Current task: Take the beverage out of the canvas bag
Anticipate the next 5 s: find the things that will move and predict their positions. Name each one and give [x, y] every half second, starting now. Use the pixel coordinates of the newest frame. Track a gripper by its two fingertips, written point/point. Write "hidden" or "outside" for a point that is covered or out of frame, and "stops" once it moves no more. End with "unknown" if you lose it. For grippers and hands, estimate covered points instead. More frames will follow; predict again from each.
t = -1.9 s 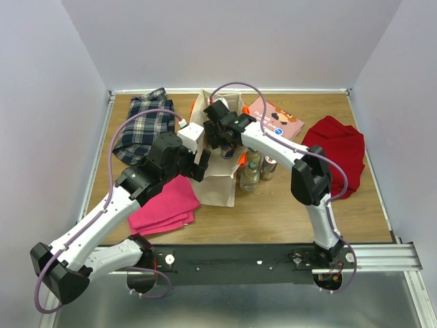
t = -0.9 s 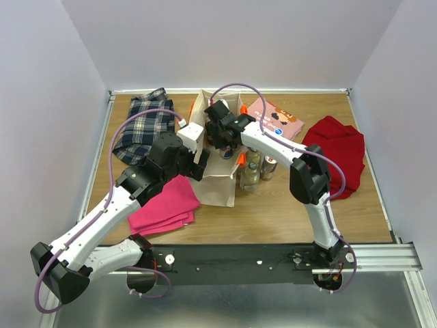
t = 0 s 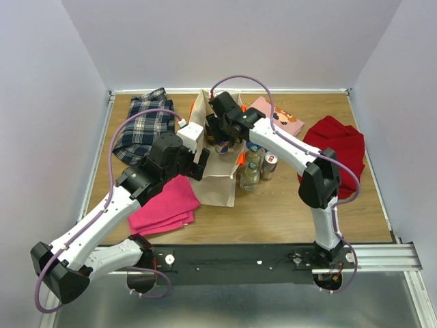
blue and silver Red Bull can: [222, 143] [219, 141] [218, 137] [223, 136] [228, 135] [238, 130] [254, 127] [271, 144] [274, 153] [277, 163] [283, 165]
robot's left gripper: [183, 151]/[205, 163] [183, 151]/[205, 163] [182, 150]/[205, 160] [183, 149]/[206, 158] [183, 148]/[207, 156] [183, 146]/[207, 153] [183, 145]/[207, 152] [185, 142]/[209, 149] stops
robot's right gripper: [217, 139]/[229, 134] [215, 136]/[227, 131] [216, 132]/[228, 127] [222, 134]/[235, 129] [228, 129]/[241, 125] [241, 124]/[255, 120] [256, 123]/[271, 120] [269, 139]/[285, 137] [272, 148]/[287, 146] [273, 157]/[289, 156] [282, 159]/[298, 159]

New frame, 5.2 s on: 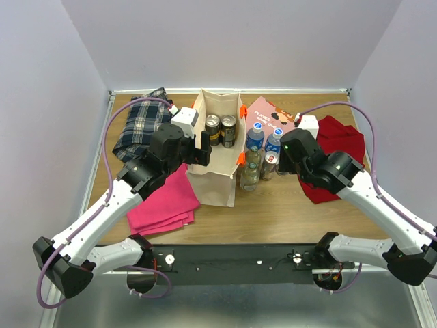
blue and silver Red Bull can: [285, 165] hidden hidden hidden hidden hidden [267, 178] stops
robot's right gripper: [283, 159]/[298, 159] [279, 162]/[295, 163] [274, 168]/[289, 168] [273, 174]/[288, 175] [267, 171]/[281, 173] [266, 172]/[280, 173] [264, 173]/[277, 174] stops

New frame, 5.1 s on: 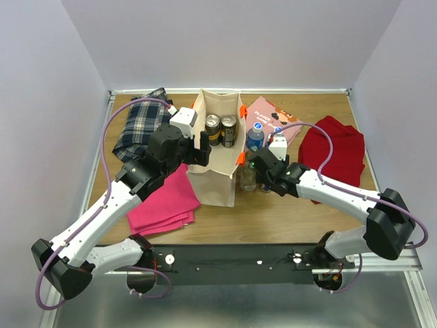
robot's left gripper: [186, 141]/[210, 148] [186, 141]/[210, 148] [186, 141]/[210, 148] [187, 142]/[211, 149] [184, 141]/[209, 147] [179, 141]/[204, 145] [176, 145]/[201, 148] [178, 147]/[200, 150] [185, 148]/[201, 151] [189, 148]/[198, 150] [192, 148]/[194, 149]
robot's right gripper: [262, 174]/[277, 174] [262, 173]/[277, 174] [261, 170]/[278, 172] [264, 165]/[282, 168] [266, 155]/[286, 159] [264, 144]/[286, 147] [252, 137]/[274, 137] [239, 127]/[260, 125] [224, 124]/[243, 120] [213, 128]/[230, 124] [210, 131]/[226, 126]

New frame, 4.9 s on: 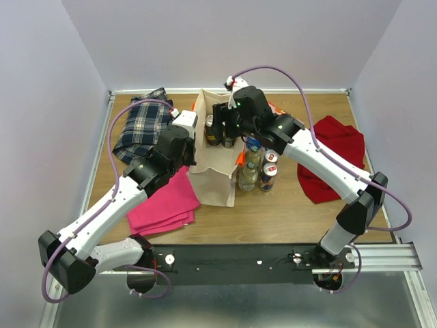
robot's left gripper: [192, 148]/[195, 149] [192, 149]/[193, 149] [192, 150]/[192, 150] [191, 150]/[192, 150] [185, 149]/[196, 152] [181, 148]/[201, 153] stops
robot's right gripper: [211, 130]/[227, 125] [207, 132]/[223, 127] [206, 131]/[223, 125] [205, 130]/[222, 122] [212, 123]/[229, 115] [211, 124]/[228, 116] [210, 123]/[226, 115] [206, 128]/[221, 119] [205, 131]/[218, 121] [205, 132]/[217, 122] [204, 129]/[218, 118]

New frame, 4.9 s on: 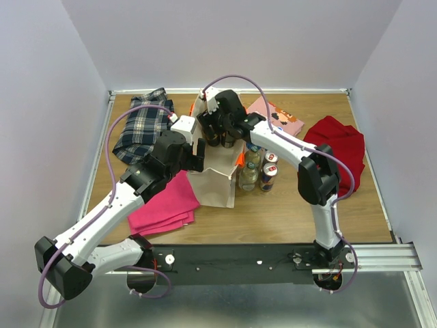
robot's right gripper: [205, 131]/[218, 120] [204, 125]/[217, 114] [199, 127]/[211, 115] [199, 128]/[212, 115] [202, 128]/[215, 115] [203, 129]/[215, 117] [204, 130]/[216, 119] [205, 129]/[214, 120] [205, 129]/[214, 120] [205, 128]/[214, 120] [204, 122]/[214, 113]

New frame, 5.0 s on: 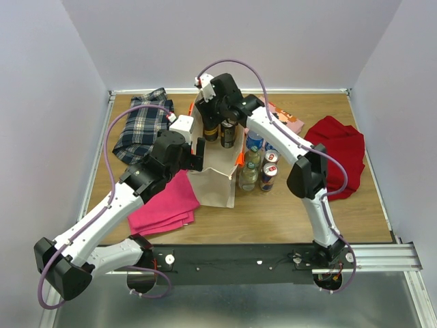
black can with yellow band: [211, 126] [212, 122] [214, 124] [219, 117] [230, 115] [252, 115] [272, 135] [271, 165] [270, 178] [261, 181] [255, 185]
robot's left gripper: [177, 148]/[202, 154] [162, 148]/[188, 149] [156, 147]/[183, 146] [166, 144]/[192, 146] [167, 144]/[193, 147] [168, 145]/[194, 147] [172, 143]/[197, 146] [175, 142]/[200, 145] stops
robot's right gripper: [204, 122]/[214, 113] [207, 115]/[218, 107] [209, 116]/[220, 108] [216, 108]/[228, 99] [229, 107]/[243, 98] [252, 104]/[267, 97] [275, 125]/[291, 119] [274, 152]/[289, 147] [269, 165]/[284, 161] [253, 174]/[268, 168] [250, 177]/[265, 172]

